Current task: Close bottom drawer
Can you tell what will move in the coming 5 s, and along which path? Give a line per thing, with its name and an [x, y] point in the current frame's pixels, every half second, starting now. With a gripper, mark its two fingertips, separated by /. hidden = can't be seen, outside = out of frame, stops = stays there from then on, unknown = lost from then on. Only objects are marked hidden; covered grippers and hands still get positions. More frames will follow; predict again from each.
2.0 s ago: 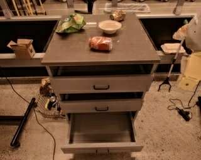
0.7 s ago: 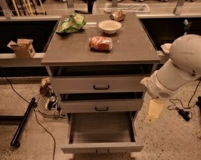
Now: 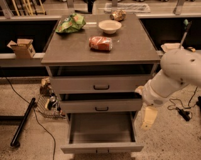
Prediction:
robot gripper with yellow fingers: [135, 91]/[143, 129] [130, 109]/[140, 145] [126, 121]/[138, 154] [125, 122]/[136, 155] [122, 126]/[133, 158] [122, 140]/[126, 156] [122, 150]/[123, 151] [124, 153]/[124, 155] [125, 157]/[126, 159] stops

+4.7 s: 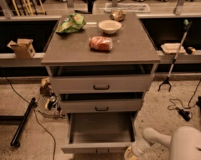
gray drawer with black handle: [102, 132] [102, 132] [102, 132] [102, 132] [102, 130] [102, 129] [102, 128] [102, 126] [102, 123] [102, 120] [101, 118]
robot gripper with yellow fingers: [125, 157]/[126, 159] [125, 157]/[126, 159] [124, 155]/[128, 159] [123, 150]/[131, 159] [123, 145]/[134, 159] [122, 143]/[132, 159] [122, 144]/[126, 156] [123, 143]/[124, 145] [122, 134]/[125, 146] [122, 127]/[128, 148] [122, 123]/[128, 147]

